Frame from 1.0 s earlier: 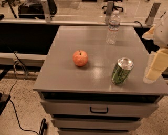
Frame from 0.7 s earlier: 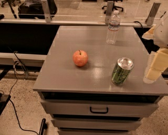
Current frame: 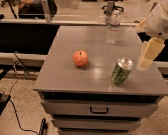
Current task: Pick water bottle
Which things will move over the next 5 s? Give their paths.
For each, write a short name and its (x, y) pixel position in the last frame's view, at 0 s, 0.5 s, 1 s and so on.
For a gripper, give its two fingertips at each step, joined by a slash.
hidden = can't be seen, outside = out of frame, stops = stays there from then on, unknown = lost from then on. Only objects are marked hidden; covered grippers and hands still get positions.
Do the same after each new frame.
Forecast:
robot gripper: (141, 69)/(135, 29) (139, 52)/(137, 15) (139, 47)/(140, 11) (134, 43)/(138, 10) (126, 36)/(132, 11) (118, 29)/(126, 12) (109, 27)/(118, 14) (106, 28)/(114, 16) (104, 28)/(112, 17) (105, 26)/(111, 17) (106, 23)/(110, 17)

